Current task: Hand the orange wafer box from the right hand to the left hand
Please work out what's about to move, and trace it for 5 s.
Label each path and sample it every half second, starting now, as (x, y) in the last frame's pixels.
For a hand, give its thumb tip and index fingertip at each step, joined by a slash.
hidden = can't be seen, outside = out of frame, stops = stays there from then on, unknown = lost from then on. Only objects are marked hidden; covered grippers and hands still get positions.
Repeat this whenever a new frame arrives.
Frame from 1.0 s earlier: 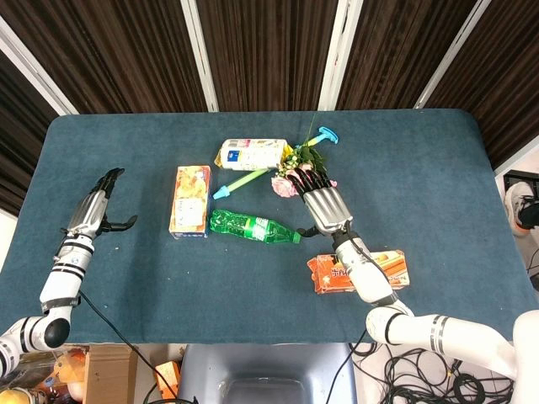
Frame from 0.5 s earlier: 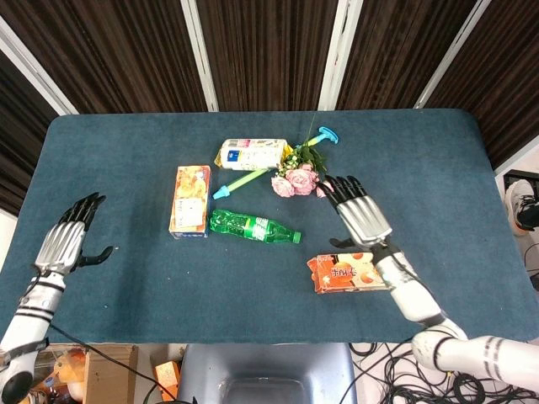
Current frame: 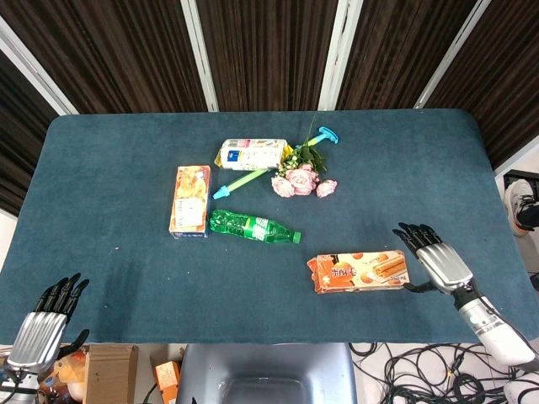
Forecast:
orange wafer box: (359, 272) (359, 272) (345, 270) (283, 254) (216, 246) (191, 248) (185, 251) (191, 246) (189, 254) (165, 263) (156, 269)
left robot hand: (88, 330)/(88, 280) (92, 331)/(93, 281) (113, 329)/(117, 278) (151, 307)/(158, 252) (166, 289)/(170, 231) (168, 283)/(173, 229) (162, 276)/(170, 230) (165, 274)/(169, 228) (164, 278)/(169, 235) (143, 287)/(146, 246) (127, 296)/(131, 242)
right robot hand: (404, 285)/(393, 230) (386, 293)/(372, 242) (374, 288)/(363, 248) (320, 268)/(302, 226) (250, 262)/(231, 219) (226, 266)/(209, 222) (222, 269)/(205, 223) (244, 259)/(225, 202) (323, 257)/(305, 197) (415, 292)/(404, 233) (435, 301)/(428, 242)

